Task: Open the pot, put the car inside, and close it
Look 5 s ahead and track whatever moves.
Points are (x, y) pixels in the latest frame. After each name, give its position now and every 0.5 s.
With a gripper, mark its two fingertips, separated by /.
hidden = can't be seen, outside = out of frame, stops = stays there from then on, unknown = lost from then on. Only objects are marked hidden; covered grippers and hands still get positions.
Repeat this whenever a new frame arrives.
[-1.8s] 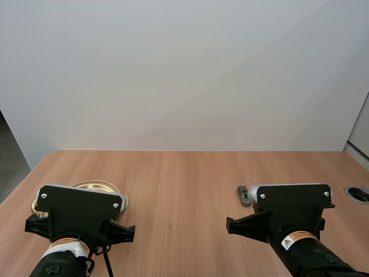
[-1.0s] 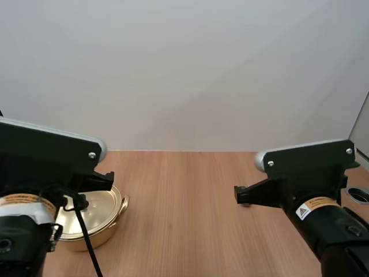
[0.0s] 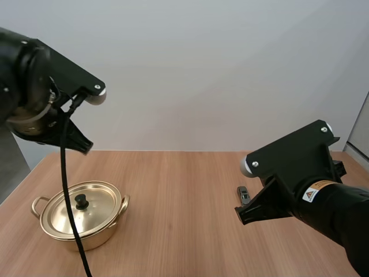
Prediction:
gold pot lid with black knob: (81, 209) (81, 209) (81, 209) (82, 209) (82, 209) (85, 170) (85, 54) (73, 12) (65, 0) stops
small dark gray toy car: (244, 196) (244, 196) (244, 196) (244, 196) (244, 196) (244, 196) (244, 196) (244, 196) (244, 196) (244, 196) (242, 186)
robot's left gripper: (48, 133)/(48, 133) (56, 154)/(80, 168) (64, 172)/(87, 182) (68, 193)/(90, 200) (73, 202)/(89, 207) (75, 183)/(86, 186) (77, 57)/(93, 61) outside outside stops
robot's right gripper: (265, 181)/(265, 181) (264, 181)/(264, 181) (264, 181)/(264, 181) (264, 181)/(264, 181) (264, 181)/(264, 181) (265, 179)/(265, 179) (264, 146)/(291, 139) (244, 147)/(269, 141) (237, 186)/(257, 179) (234, 196)/(252, 191) (237, 192)/(247, 189)

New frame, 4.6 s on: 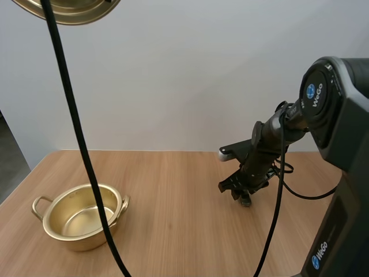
gold pot lid with black knob: (64, 0) (64, 0) hidden hidden (62, 0) (63, 0) (55, 0) (51, 44) (70, 138) (85, 186) (85, 196)
small dark gray toy car: (244, 196) (241, 184) (171, 141) (117, 176) (87, 201) (90, 214) (91, 219) (92, 219) (92, 219) (92, 219) hidden
robot's left gripper: outside outside outside outside outside outside outside (27, 37)/(49, 41) (60, 132)/(74, 135) (78, 180)/(89, 182) (77, 193)/(88, 195)
robot's right gripper: (235, 198)/(251, 193) (234, 183)/(244, 180) (165, 141)/(173, 135) (79, 173)/(88, 165) (82, 206)/(89, 197) (86, 211)/(92, 201) (92, 181)/(93, 179) (174, 94)/(174, 94) (265, 49)/(265, 49) (273, 48)/(273, 48) (273, 50)/(273, 50)

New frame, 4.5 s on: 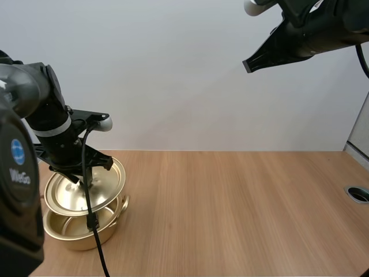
gold pot lid with black knob: (85, 186) (85, 196) (86, 205) (86, 208) stops
robot's left gripper: (78, 180)/(89, 182) (77, 193)/(88, 195) (79, 204)/(89, 206) (73, 193)/(97, 199) (81, 104)/(111, 113) (112, 55)/(155, 55) (81, 67)/(131, 72) (85, 123)/(124, 132) (91, 153)/(126, 155) (103, 197)/(134, 197) (110, 195)/(141, 197)
robot's right gripper: (273, 48)/(273, 48) (273, 50)/(273, 50) (274, 50)/(274, 50) (274, 50)/(274, 50) (269, 56)/(269, 56) (244, 49)/(244, 49) (243, 75)/(243, 75) (232, 109)/(232, 109) (237, 118)/(237, 118) (264, 144)/(264, 144) (262, 158)/(262, 158)

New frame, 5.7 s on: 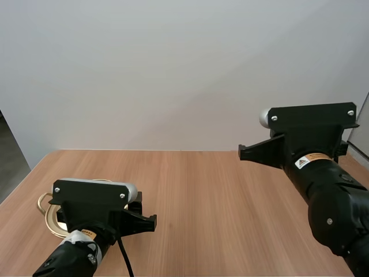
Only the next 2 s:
robot's right gripper: (275, 132)/(275, 132) (269, 147)/(269, 147) (267, 184)/(267, 184) (258, 202)/(258, 202) (258, 204)/(258, 204)

